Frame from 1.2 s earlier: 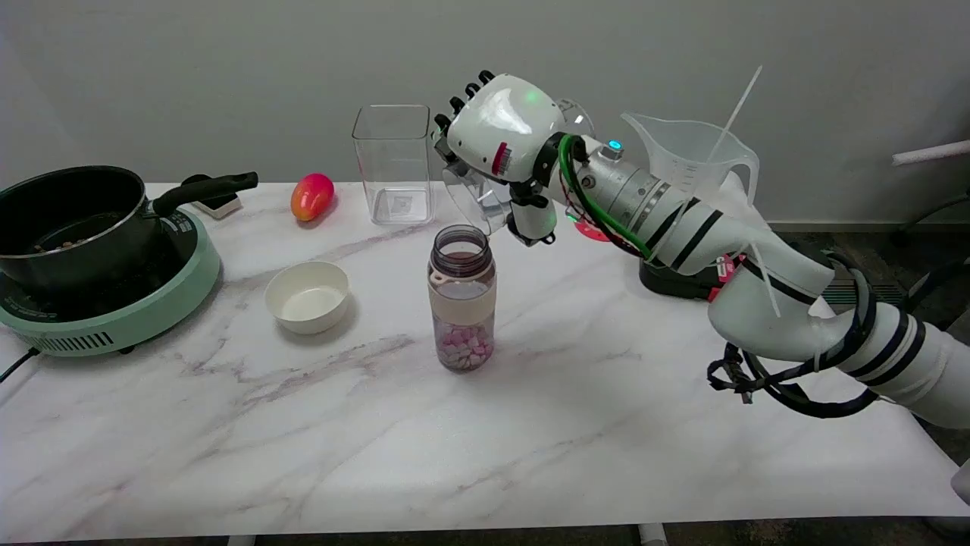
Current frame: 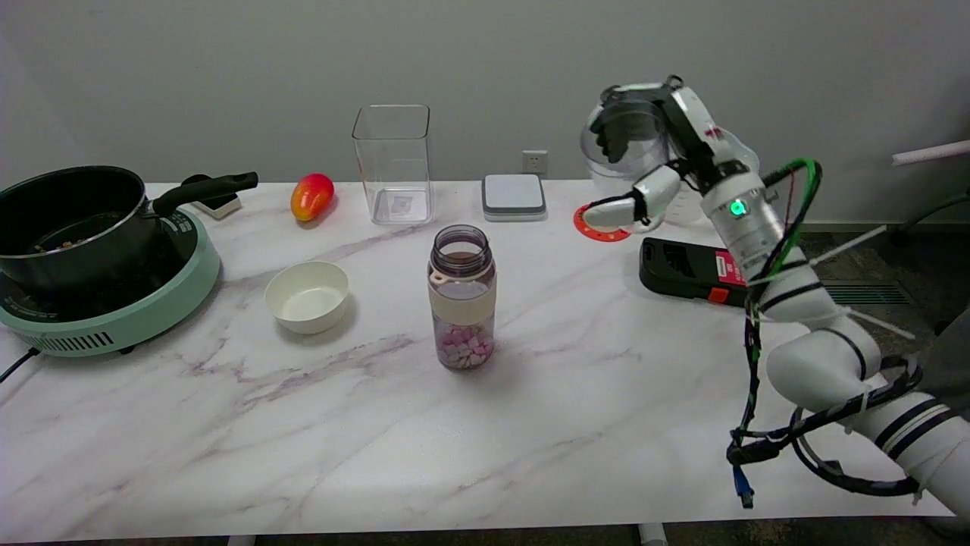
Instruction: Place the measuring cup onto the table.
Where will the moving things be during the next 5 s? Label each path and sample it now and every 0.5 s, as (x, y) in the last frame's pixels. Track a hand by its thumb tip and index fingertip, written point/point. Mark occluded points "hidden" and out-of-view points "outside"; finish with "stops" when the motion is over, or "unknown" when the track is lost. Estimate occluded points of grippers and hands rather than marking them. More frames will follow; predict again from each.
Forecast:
clear measuring cup: (626, 155) (655, 193) (653, 209) (609, 208) (579, 229) (573, 246) (574, 251) (576, 257) (577, 262) stops
black bottle with red label: (712, 273) (712, 273) (712, 273) (712, 273) (712, 273) (712, 273) (732, 276) (751, 278) (770, 281) stops
left hand (white robot hand): (585, 217)/(596, 123) (620, 228)/(633, 149) (624, 234)/(641, 158) (574, 243)/(588, 159) (541, 268)/(555, 187) (533, 281)/(546, 205) (538, 281)/(549, 200) (542, 281)/(553, 196) (546, 281)/(556, 191) (556, 288)/(564, 184) (587, 299)/(602, 161)
hand (human hand) on the right: outside outside outside outside (920, 197)/(925, 217) (691, 228)/(679, 249) outside outside outside outside outside

